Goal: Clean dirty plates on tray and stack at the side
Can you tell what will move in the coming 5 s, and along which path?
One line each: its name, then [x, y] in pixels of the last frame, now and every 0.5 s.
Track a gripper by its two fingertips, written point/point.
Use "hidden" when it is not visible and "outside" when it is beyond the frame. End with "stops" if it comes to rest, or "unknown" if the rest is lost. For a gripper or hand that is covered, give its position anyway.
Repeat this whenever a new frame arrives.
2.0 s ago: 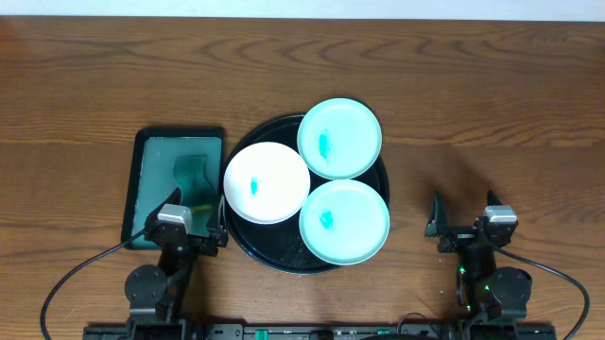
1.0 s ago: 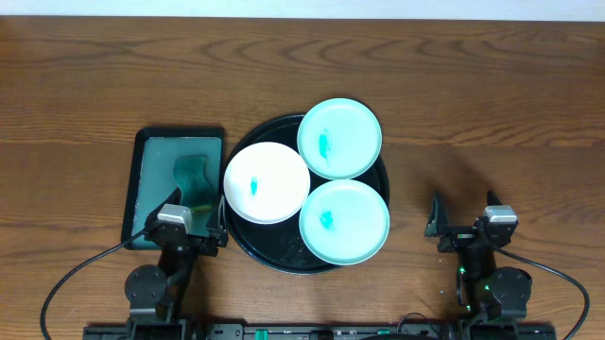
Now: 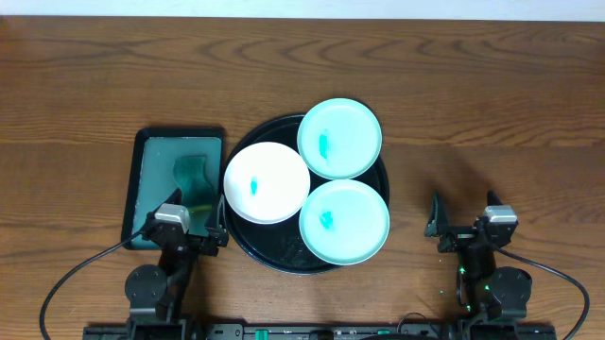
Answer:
robot's left gripper: [182, 192]/[220, 197] [200, 202]/[232, 200] [198, 188]/[232, 180] [200, 193]/[233, 183] [193, 195]/[227, 184] [153, 179]/[196, 164] [157, 185]/[198, 172] stops
robot's right gripper: [436, 192]/[486, 193] [436, 192]/[486, 193] [438, 191]/[489, 192] [416, 199]/[465, 185] [402, 161]/[444, 151] [328, 163]/[365, 146] [307, 200]/[339, 171] [286, 198]/[316, 170] [298, 176]/[335, 168] [295, 191]/[321, 184] [292, 182]/[311, 181]

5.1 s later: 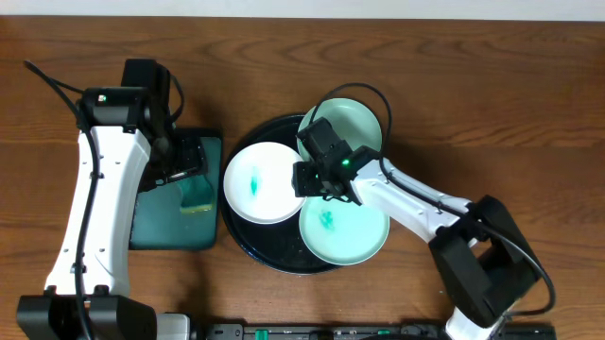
robot's left gripper: [156, 185]/[198, 172] [156, 185]/[198, 172] [154, 185]/[200, 170] [166, 172]/[197, 162] [181, 186]/[205, 178] [184, 191]/[203, 184] [181, 190]/[196, 183] [188, 183]/[191, 182] [174, 189]/[204, 176] [177, 188]/[201, 178] [181, 187]/[197, 179]
robot's right gripper: [293, 183]/[311, 182] [303, 187]/[305, 187] stops

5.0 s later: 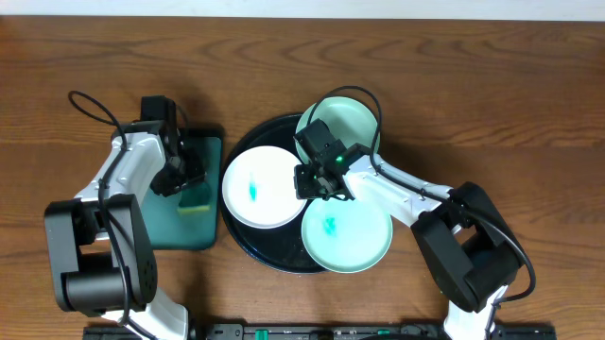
green and yellow sponge: [194, 184] [194, 182] [192, 180] [167, 161] [145, 148] [134, 144] [140, 150] [158, 165] [182, 185] [206, 187] [230, 184]
robot's left gripper: [181, 187]/[197, 179] [190, 185]/[193, 184] [192, 185]/[194, 184] [167, 158]/[169, 157] [131, 147]/[133, 146] [129, 145]/[132, 144] [129, 144]/[132, 143] [147, 165]/[149, 164] [181, 190]/[184, 189] [183, 195]/[185, 194] [198, 192]/[200, 191]

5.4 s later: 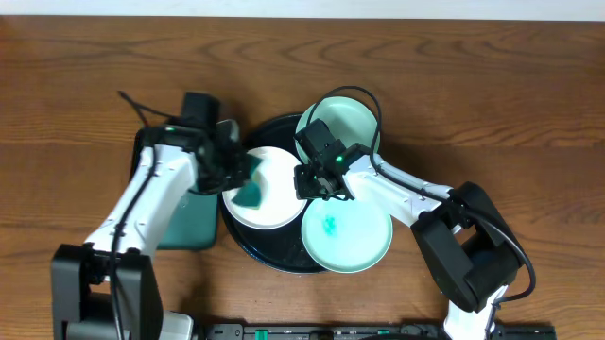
white plate: [265, 188] [265, 188] [266, 188] [266, 188] [265, 188] [265, 193] [265, 204] stops
mint green plate with streak stain: [337, 137] [337, 137] [337, 137] [337, 137] [337, 137] [330, 135] [311, 129] stops
mint green plate with blotch stain: [347, 230] [347, 230] [347, 230] [347, 230] [347, 229] [350, 223] [356, 209] stops
green and yellow sponge: [249, 181] [264, 186] [279, 190] [287, 181] [265, 175] [243, 185] [246, 208] [279, 205] [295, 194] [280, 188] [232, 182]
robot's left gripper: [245, 180]/[247, 179] [250, 189]/[251, 188] [281, 190]/[283, 190] [283, 177]/[285, 176] [252, 174]/[254, 174] [222, 198]/[224, 197] [247, 211]/[249, 210] [284, 205]/[286, 205] [296, 192]/[298, 191] [277, 188]/[279, 188] [230, 183]/[233, 182]

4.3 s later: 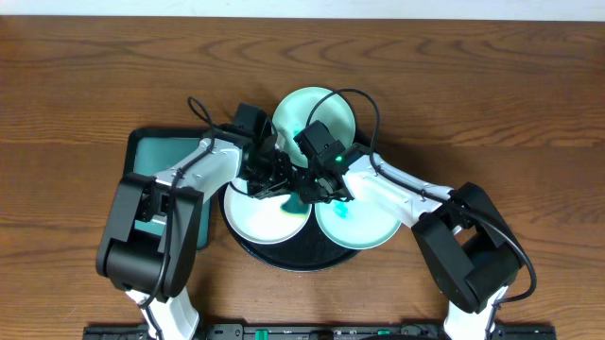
white plate: [268, 202] [268, 202] [268, 202] [268, 202] [268, 202] [271, 207] [274, 203] [276, 192] [277, 181] [298, 171] [311, 161]
green and yellow sponge: [296, 190] [257, 186] [194, 176] [184, 186] [181, 190] stops
robot's left gripper: [293, 188]/[294, 188] [251, 186]/[253, 185] [187, 181]/[189, 180] [173, 189]/[175, 188] [165, 197]/[192, 182] [153, 196]/[190, 176] [153, 201]/[190, 182] [154, 207]/[191, 187] [147, 208]/[185, 188] stops
robot's right gripper: [306, 193]/[306, 193] [306, 193]/[306, 193] [306, 193]/[306, 193] [306, 193]/[306, 193] [306, 193]/[306, 193] [309, 199]/[309, 199] [303, 205]/[303, 205] [294, 182]/[294, 182] [303, 159]/[303, 159] [351, 159]/[351, 159] [348, 146]/[348, 146]

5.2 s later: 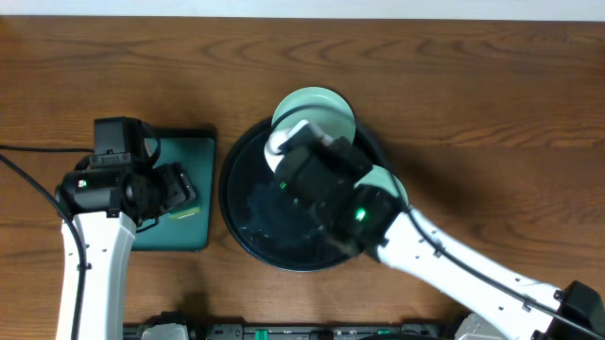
white plate: [304, 156] [292, 160] [303, 162] [297, 170] [291, 178] [346, 133] [471, 109] [500, 135] [500, 147] stops
robot's right gripper: [335, 142]/[335, 142] [306, 147]/[306, 147] [308, 149]/[308, 149] [303, 156]/[303, 156] [303, 169]/[303, 169] [367, 125]/[367, 125] [522, 129]/[522, 129] [535, 168]/[535, 168] [539, 144]/[555, 162] [437, 104]/[465, 105] [352, 112]/[376, 105]

